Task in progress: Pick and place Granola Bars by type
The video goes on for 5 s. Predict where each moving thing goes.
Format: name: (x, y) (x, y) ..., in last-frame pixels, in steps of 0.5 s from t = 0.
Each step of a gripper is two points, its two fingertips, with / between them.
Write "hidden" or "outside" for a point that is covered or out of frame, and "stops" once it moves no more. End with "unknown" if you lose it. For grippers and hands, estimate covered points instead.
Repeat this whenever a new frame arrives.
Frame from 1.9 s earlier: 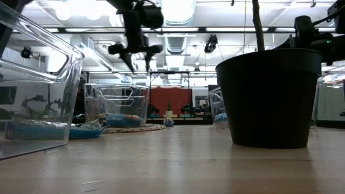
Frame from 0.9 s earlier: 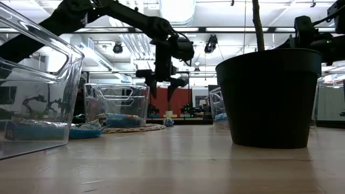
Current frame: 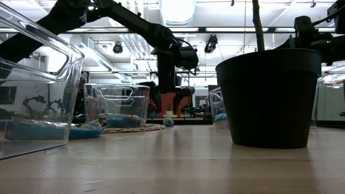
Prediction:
blue wrapped granola bar: (169, 122) (169, 122) (169, 122) (169, 122) (170, 123) (173, 113) (172, 90) (155, 66) (116, 57) (93, 52) hidden
robot's left gripper: (160, 111)/(173, 113) (162, 115)/(175, 116) (161, 119)/(174, 119) (161, 122)/(174, 123) (168, 122)/(170, 122) (170, 117)/(170, 117) (171, 91)/(171, 91) (156, 63)/(156, 63) (121, 56)/(121, 56) (69, 39)/(69, 39) outside

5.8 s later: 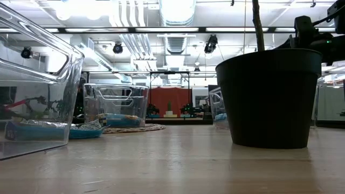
blue and silver granola bar: (54, 130) (54, 130) (54, 130) (54, 130) (54, 130) (54, 130) (54, 130) (54, 130) (57, 130) (69, 125) (93, 105)
robot's left gripper: outside outside outside outside (48, 14)/outside (74, 59)/(75, 42) (86, 97)/(86, 87) (78, 119)/(76, 112) (77, 134)/(74, 129) (90, 133)/(90, 133) (102, 108)/(102, 108)

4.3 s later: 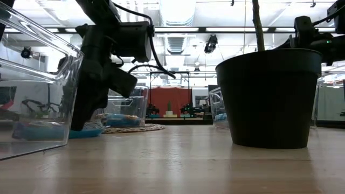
blue and silver granola bar: (58, 130) (86, 118) (104, 85) (91, 56) (44, 20) hidden hidden hidden hidden hidden hidden
robot's left gripper: (81, 135)/(79, 133) (98, 119)/(98, 119) (113, 88)/(114, 88) (105, 61)/(105, 61) (59, 32)/(59, 32) outside outside outside outside outside outside

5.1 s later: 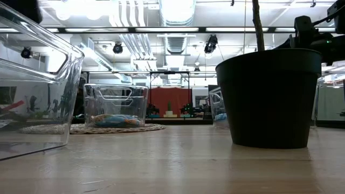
robot's left gripper: outside (30, 27)/outside (31, 53)/outside (29, 31)/outside (45, 30)/outside (62, 34)/(34, 7) (79, 51)/(69, 37) (73, 59)/(51, 45) (73, 58)/(51, 42) (76, 50)/(54, 31) (76, 51)/(54, 32)

